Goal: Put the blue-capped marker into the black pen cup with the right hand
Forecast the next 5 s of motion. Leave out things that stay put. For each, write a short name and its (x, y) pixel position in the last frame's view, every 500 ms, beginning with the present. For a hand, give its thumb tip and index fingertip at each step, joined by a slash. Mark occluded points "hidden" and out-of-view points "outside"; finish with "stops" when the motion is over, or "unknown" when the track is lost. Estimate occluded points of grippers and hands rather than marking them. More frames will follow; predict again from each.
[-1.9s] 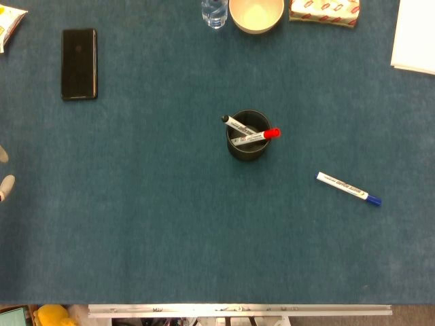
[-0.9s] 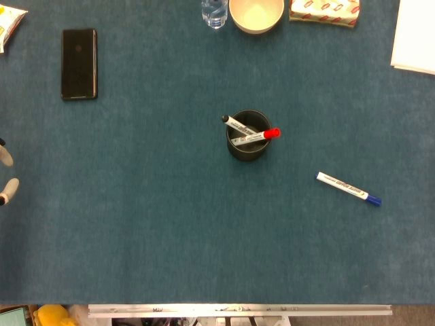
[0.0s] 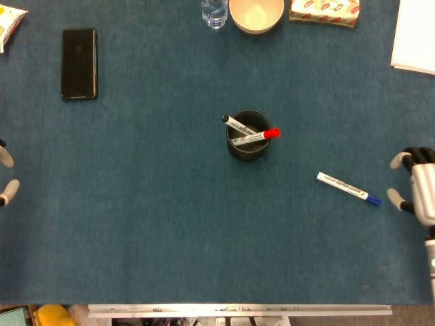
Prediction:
blue-capped marker: (348, 189) (348, 189) (348, 189) (349, 188) (351, 187) (354, 179) (353, 181) (355, 177) (358, 176) (362, 176) (363, 175)
right robot hand: (389, 191)/(393, 167) (368, 192)/(371, 170) (356, 192)/(358, 172) (348, 192)/(350, 174) (349, 192)/(351, 177) (353, 183)/(357, 167) (351, 187)/(353, 173) (353, 183)/(355, 173) (359, 181)/(360, 172) (364, 181)/(366, 172) (368, 181)/(370, 172)

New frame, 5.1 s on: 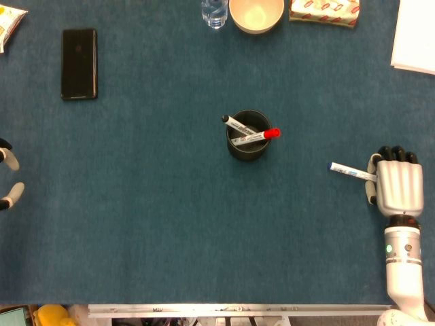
blue-capped marker: (363, 175) (361, 175) (343, 178) (334, 173) (326, 164) (326, 143) (320, 125) (305, 114) (294, 114) (284, 112) (277, 114)
right robot hand: (368, 181)/(370, 172) (368, 181)/(368, 172) (349, 184)/(349, 174) (339, 178)/(339, 168) (333, 169)/(332, 158) (336, 148)/(335, 137) (330, 130)/(329, 119) (318, 118)/(316, 107) (308, 117)/(303, 105) (297, 116)/(291, 103) (287, 114)/(281, 102)

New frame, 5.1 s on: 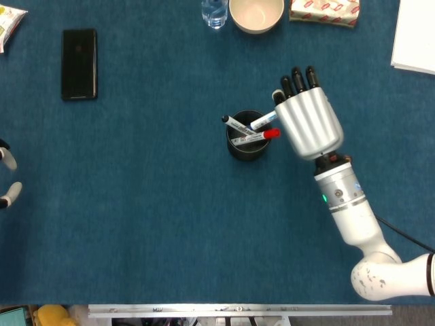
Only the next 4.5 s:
blue-capped marker: (275, 114) (263, 118) (256, 127) (256, 129) (259, 131) stops
left robot hand: (19, 184)/(14, 168) (20, 184)/(15, 168) (19, 183)/(14, 168) (18, 183)/(13, 168) (18, 183)/(13, 167) (19, 183)/(14, 168) (22, 185)/(18, 169) (26, 186)/(22, 170) (28, 184)/(24, 169) (27, 181)/(23, 166)
right robot hand: (285, 114)/(279, 102) (270, 118)/(264, 107) (261, 127)/(255, 115) (261, 128)/(252, 112) (263, 129)/(244, 93) (268, 131)/(244, 88) (303, 131)/(283, 82) (347, 128)/(332, 79) outside outside

